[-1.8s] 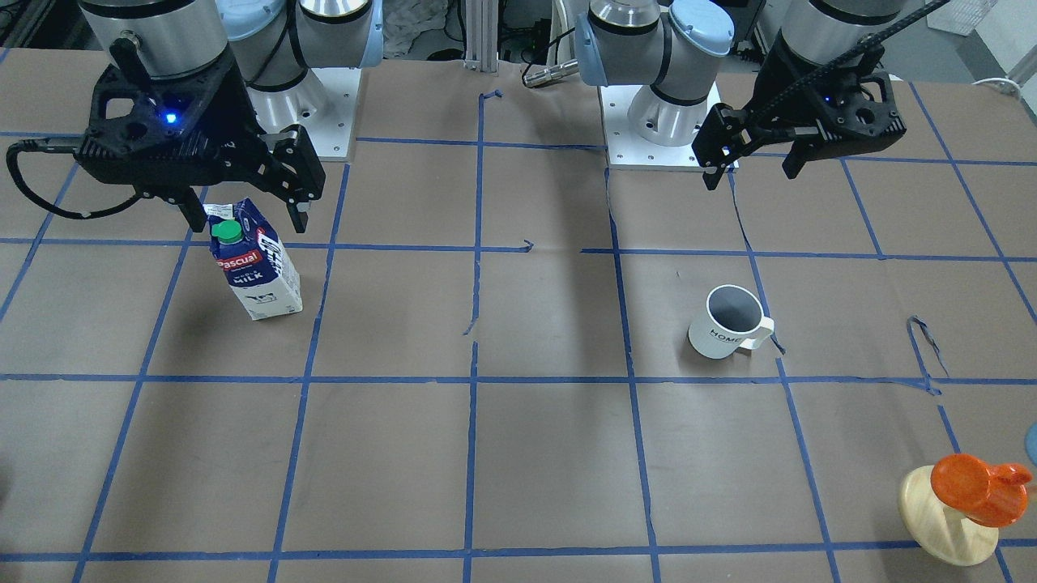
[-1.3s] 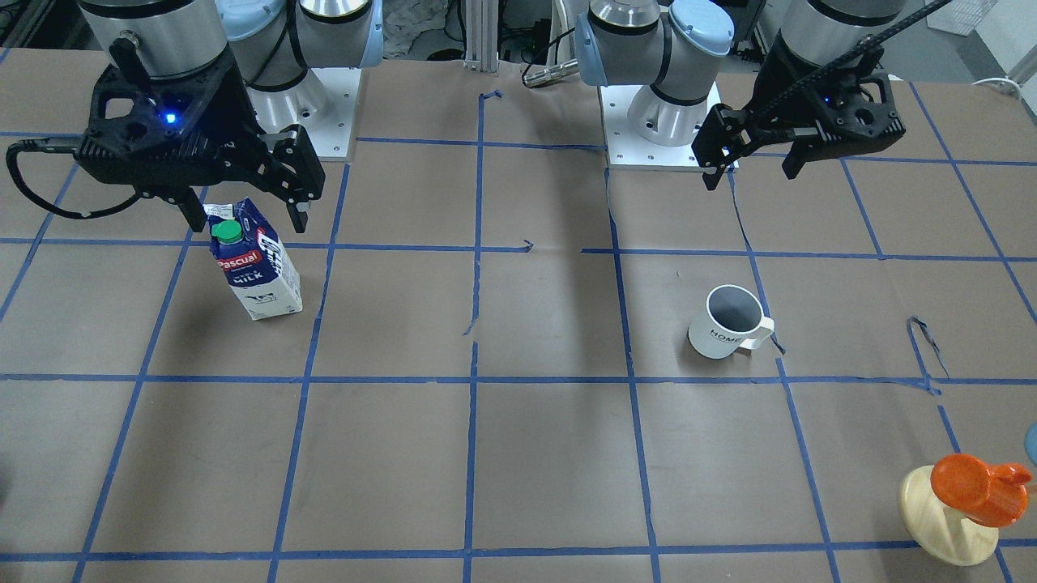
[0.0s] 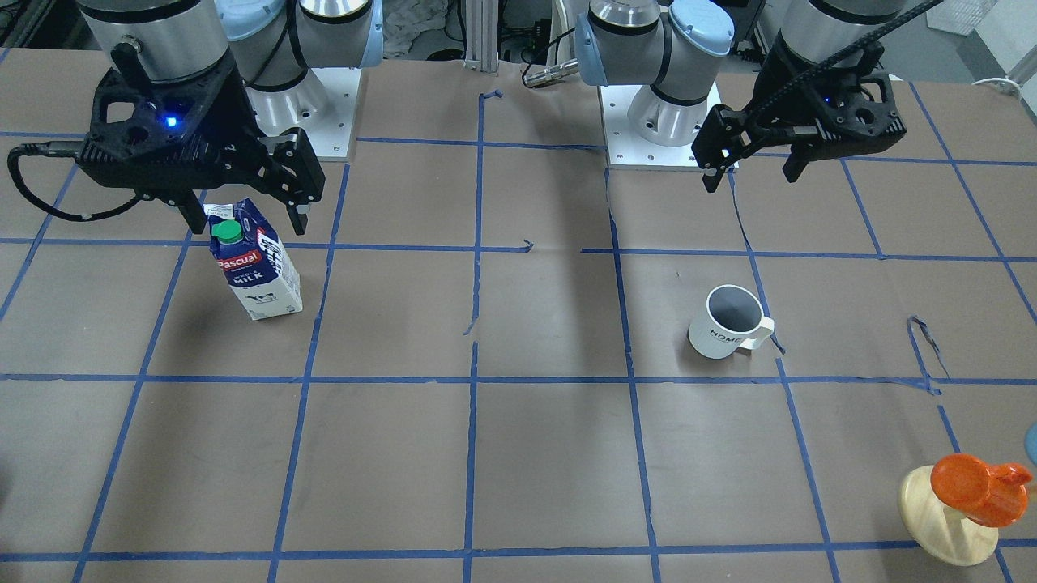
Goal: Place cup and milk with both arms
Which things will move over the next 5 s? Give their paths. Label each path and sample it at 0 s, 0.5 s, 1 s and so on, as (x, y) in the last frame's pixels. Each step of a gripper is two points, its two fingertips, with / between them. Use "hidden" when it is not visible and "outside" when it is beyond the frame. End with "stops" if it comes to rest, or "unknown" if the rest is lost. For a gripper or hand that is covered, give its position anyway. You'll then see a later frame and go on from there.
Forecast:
white mug: (729, 322) (729, 322) (729, 322) (729, 322) (729, 322) (729, 322) (729, 322) (729, 323) (717, 335) (706, 347) (629, 360)
robot's left gripper: (784, 178)/(711, 188) (788, 194)/(712, 199) (779, 200)/(704, 204) (784, 218)/(714, 224) (811, 254)/(757, 271) (793, 275)/(745, 293) (782, 292)/(738, 311) (767, 303)/(730, 320) (749, 312)/(745, 314) (737, 328)/(735, 329) (648, 342)/(645, 344)
robot's right gripper: (298, 228)/(206, 226) (298, 227)/(206, 226) (298, 228)/(207, 227) (299, 229)/(208, 228) (299, 229)/(208, 228) (300, 229)/(209, 228) (299, 231)/(210, 229) (301, 227)/(213, 225) (311, 229)/(226, 230) (291, 231)/(210, 240) (248, 220)/(174, 238)

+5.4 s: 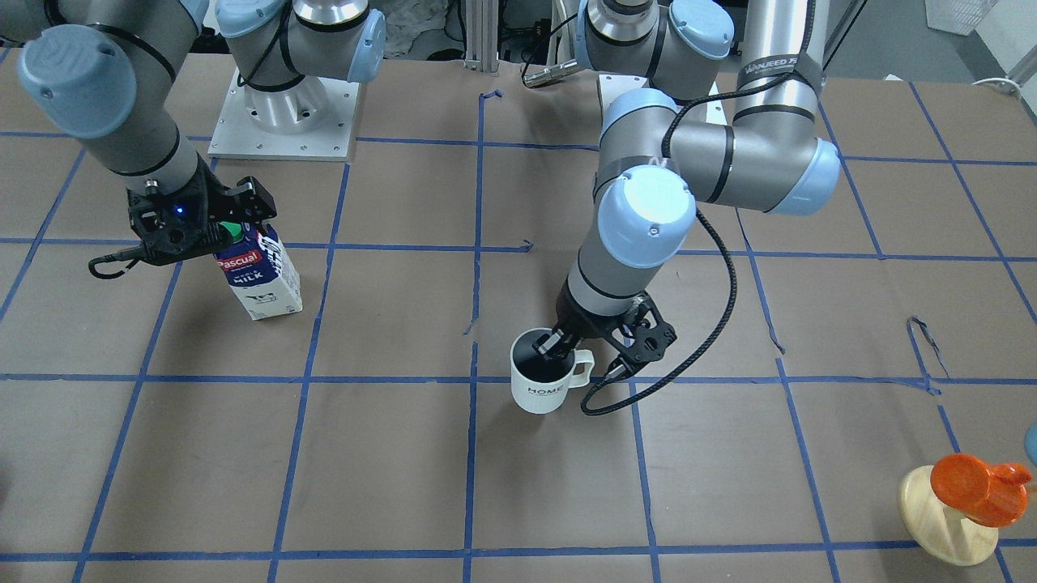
blue and white milk carton: (256, 262) (256, 262) (263, 286) (272, 313) (299, 337) (359, 355) (410, 371) (407, 375) stops
white mug: (546, 371) (495, 375) (485, 376) stops
robot's left gripper: (566, 350)/(564, 352) (512, 356)/(510, 358) (495, 352)/(487, 358) (537, 347)/(489, 372) (640, 329)/(575, 352) (725, 291)/(655, 308) (748, 256)/(676, 270) (763, 244)/(689, 254) (769, 228)/(693, 231) (762, 202)/(687, 202) (761, 186)/(686, 184)
robot's right gripper: (261, 230)/(195, 247) (269, 243)/(208, 258) (250, 253)/(224, 258) (249, 270)/(223, 273) (307, 334)/(281, 335) (389, 356)/(363, 357) (413, 351)/(388, 352) (425, 350)/(374, 353) (414, 332)/(341, 335) (365, 234)/(282, 236) (302, 192)/(214, 193)

